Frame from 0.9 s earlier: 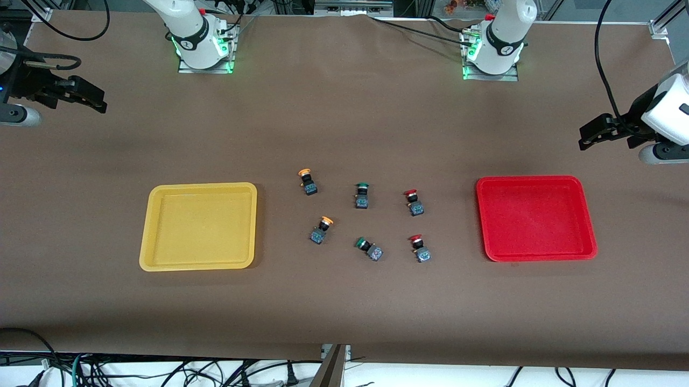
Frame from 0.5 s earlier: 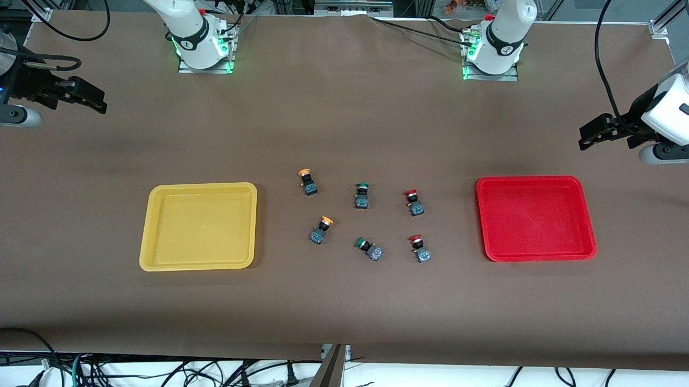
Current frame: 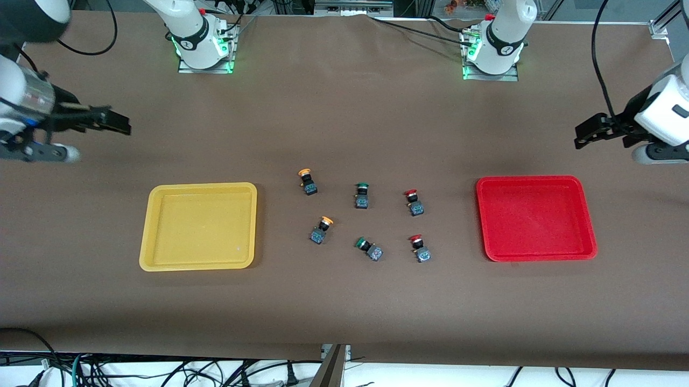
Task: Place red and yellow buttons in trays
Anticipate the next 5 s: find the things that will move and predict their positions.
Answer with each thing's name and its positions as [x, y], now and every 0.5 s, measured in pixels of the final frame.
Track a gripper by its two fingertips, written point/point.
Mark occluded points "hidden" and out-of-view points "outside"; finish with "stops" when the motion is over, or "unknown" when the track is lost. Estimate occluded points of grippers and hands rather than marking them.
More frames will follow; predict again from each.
yellow push button: [308, 182] [308, 182] [308, 182] [308, 182] hidden hidden hidden hidden [175, 217] hidden [175, 217]
robot's left gripper: [577, 144]/[621, 143] [472, 193]/[507, 192] [405, 212]/[434, 208] [405, 205]/[426, 203] [415, 207]/[427, 205] [501, 208]/[515, 209] [496, 203]/[510, 205] [498, 212]/[529, 217] [433, 244]/[464, 241] [404, 255]/[431, 248] [409, 252]/[430, 247]
robot's right gripper: [88, 129]/[128, 132] [198, 175]/[233, 171] [278, 181]/[308, 175] [292, 187]/[320, 180] [298, 189]/[321, 183] [304, 192]/[315, 189] [244, 206]/[257, 203] [171, 218]/[184, 219] [166, 222]/[183, 224] [195, 222]/[223, 229] [254, 217]/[277, 233]

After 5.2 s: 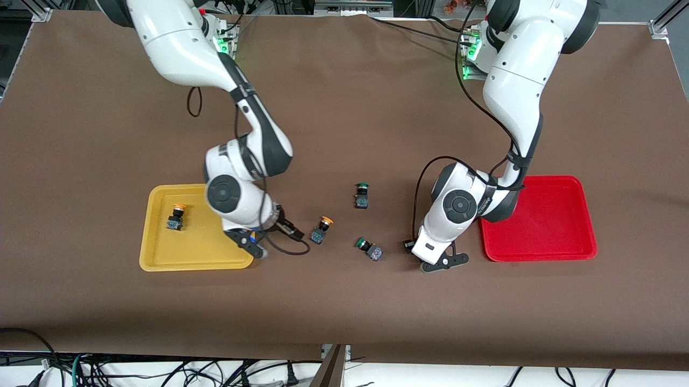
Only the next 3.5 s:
yellow push button: [321, 230] [321, 230] [321, 230] [256, 225] [229, 222] stops
robot's left gripper: [411, 251]/[426, 248] [437, 241]/[450, 238] [532, 223]/[546, 227] [530, 224]/[550, 232] [561, 193]/[599, 207] [587, 131]/[633, 138] [585, 133]/[628, 138] [585, 131]/[628, 135]
robot's right gripper: [276, 218]/[298, 235] [307, 227]/[330, 242] [312, 232]/[327, 240] [253, 230]/[265, 234] [221, 223]/[233, 224] [188, 222]/[218, 224] [107, 176]/[145, 175] [57, 115]/[101, 114]

